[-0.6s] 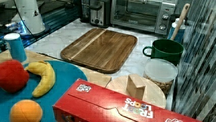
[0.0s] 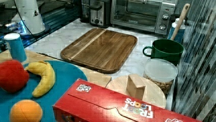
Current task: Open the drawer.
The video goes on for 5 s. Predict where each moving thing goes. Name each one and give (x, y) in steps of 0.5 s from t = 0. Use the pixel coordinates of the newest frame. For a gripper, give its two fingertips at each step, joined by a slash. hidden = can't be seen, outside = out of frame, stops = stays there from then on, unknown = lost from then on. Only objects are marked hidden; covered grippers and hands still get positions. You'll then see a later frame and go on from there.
black robot gripper: outside outside outside outside (76, 19)/(91, 14) (72, 27)/(88, 21) (65, 42)/(82, 34) (61, 54)/(77, 46) (61, 58)/(79, 52) (62, 62)/(81, 59) (68, 59)/(86, 56)

